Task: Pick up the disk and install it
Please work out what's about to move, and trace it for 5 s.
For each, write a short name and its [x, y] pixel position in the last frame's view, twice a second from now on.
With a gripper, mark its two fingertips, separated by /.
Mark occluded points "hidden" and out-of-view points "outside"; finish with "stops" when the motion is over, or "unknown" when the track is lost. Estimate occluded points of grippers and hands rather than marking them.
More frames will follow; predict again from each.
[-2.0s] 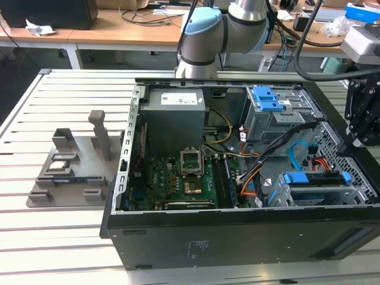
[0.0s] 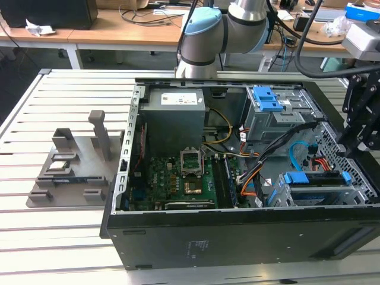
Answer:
black robot gripper: [338, 142]/[346, 157] [323, 143]/[331, 158] [309, 144]/[315, 159] [304, 147]/[309, 160] [306, 151]/[309, 160] [307, 155]/[310, 162] [308, 158]/[311, 166] [309, 162]/[312, 169] [310, 166]/[313, 172] [311, 169]/[315, 176] [312, 169]/[315, 177]

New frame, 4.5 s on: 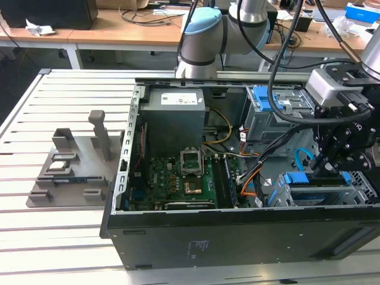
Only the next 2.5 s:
black robot gripper: [311, 169]/[315, 176] [312, 169]/[315, 177] [312, 168]/[316, 177] [314, 166]/[317, 175] [319, 153]/[323, 161] [324, 143]/[328, 150]

